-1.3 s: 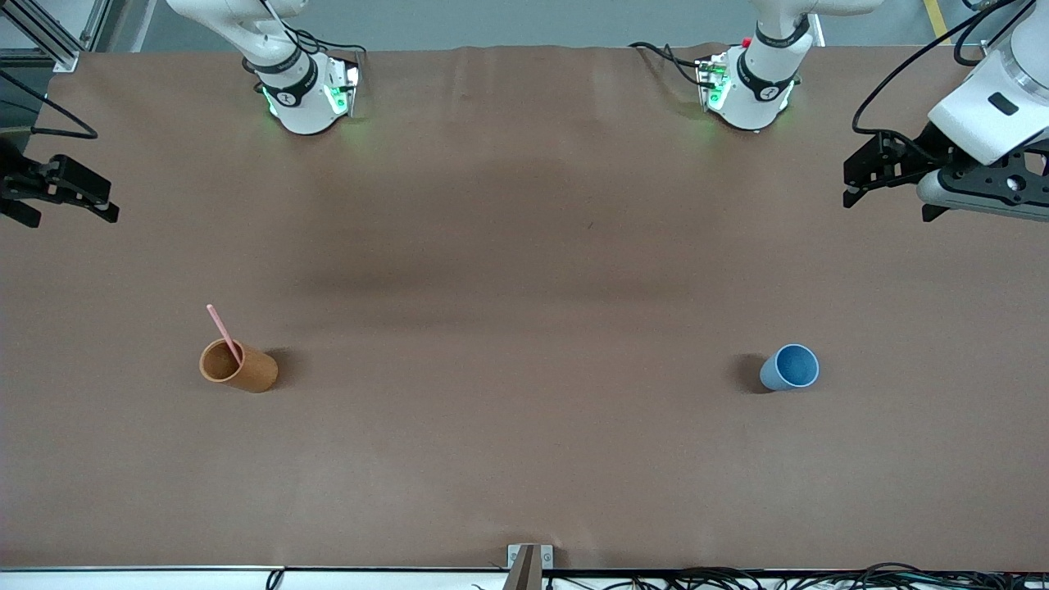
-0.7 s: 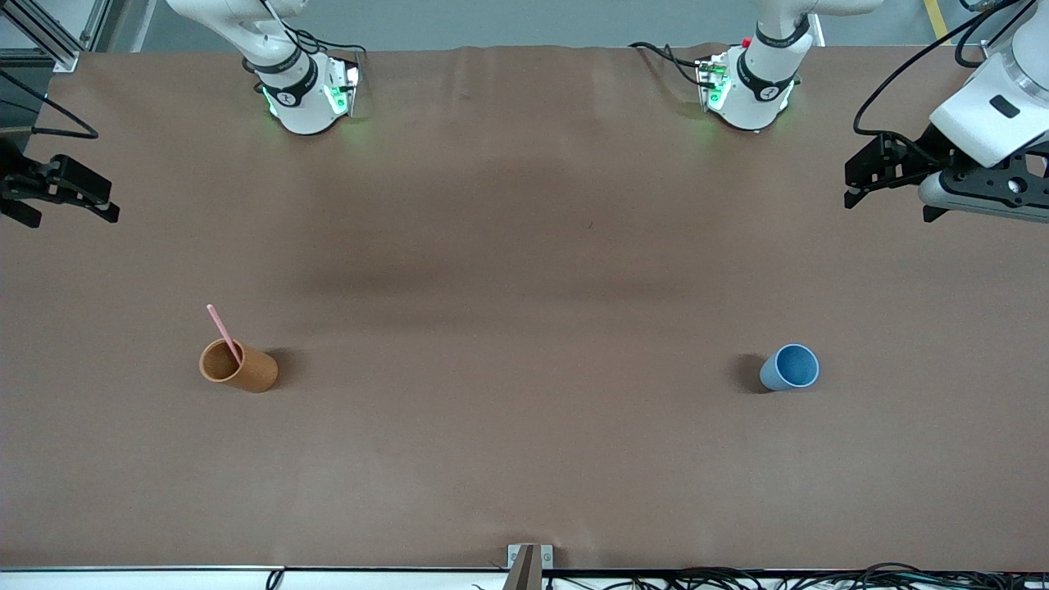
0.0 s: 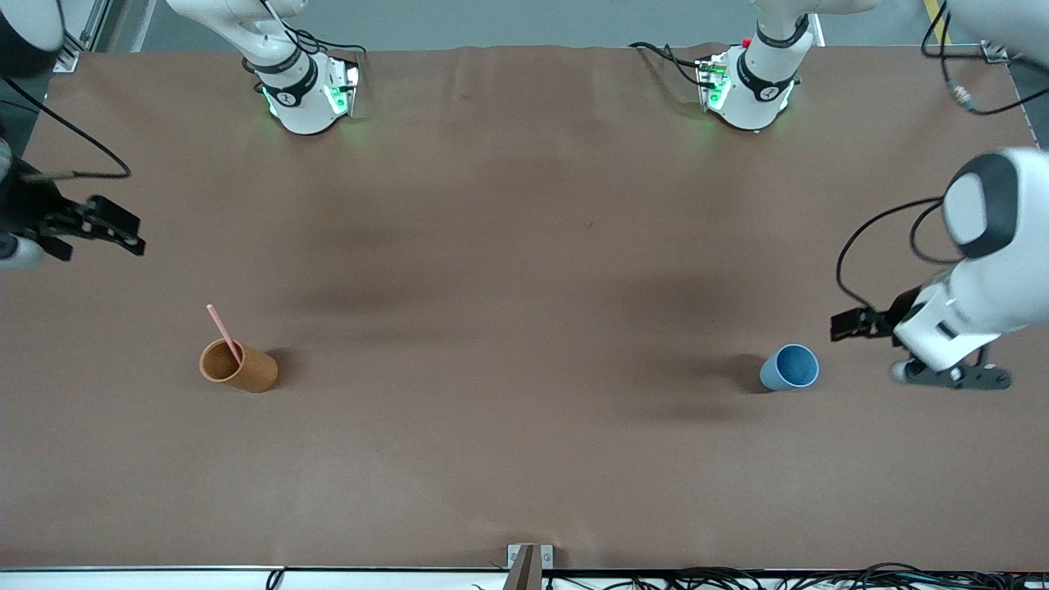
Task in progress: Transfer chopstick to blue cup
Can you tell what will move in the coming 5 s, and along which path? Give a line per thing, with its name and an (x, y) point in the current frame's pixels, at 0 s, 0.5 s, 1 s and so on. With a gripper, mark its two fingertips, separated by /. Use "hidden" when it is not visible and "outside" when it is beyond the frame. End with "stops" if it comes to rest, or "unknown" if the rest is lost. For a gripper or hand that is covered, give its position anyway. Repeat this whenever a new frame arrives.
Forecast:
pink chopstick: (230, 341) (230, 341) (230, 341) (230, 341) (230, 341) (230, 341) (230, 341) (211, 335) (285, 323) (391, 310) (499, 303)
blue cup: (790, 369) (790, 369) (790, 369) (785, 369) (709, 351) (585, 320) (549, 319) (543, 328) stops
robot's left gripper: (832, 338)/(888, 343) (799, 371)/(847, 373) (793, 373)/(822, 373) (806, 378)/(809, 378) (731, 353)/(733, 353) (597, 314)/(599, 313) (559, 315)/(561, 314) (556, 325)/(558, 324) (551, 336)/(571, 329) (676, 318)/(734, 310) (814, 285)/(882, 291)
robot's right gripper: (76, 257)/(142, 252) (152, 304)/(203, 301) (194, 314)/(229, 312) (204, 313)/(227, 312) (210, 310)/(224, 309) (204, 314)/(216, 313) (206, 313)/(215, 313) (190, 302)/(195, 302) (140, 255)/(146, 256) (337, 236)/(343, 238) (504, 257)/(509, 259)

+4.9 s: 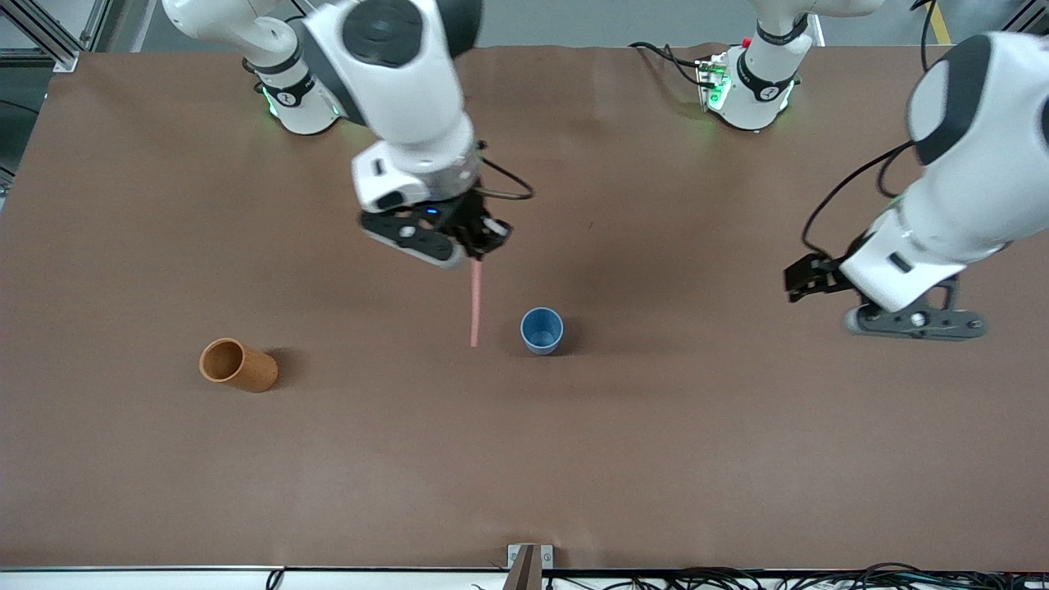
pink chopstick: (475, 300) (528, 305) (539, 302) stops
robot's left gripper: (794, 295)/(860, 300) (848, 224)/(923, 233) stops
robot's right gripper: (476, 253)/(480, 255) (534, 266)/(538, 268) (539, 259)/(544, 261) (540, 257)/(544, 258) (546, 266)/(551, 268) (534, 276)/(557, 286) (425, 274)/(476, 298) (177, 259)/(234, 281) (69, 184)/(130, 200) (31, 189)/(105, 195) outside/(69, 207)

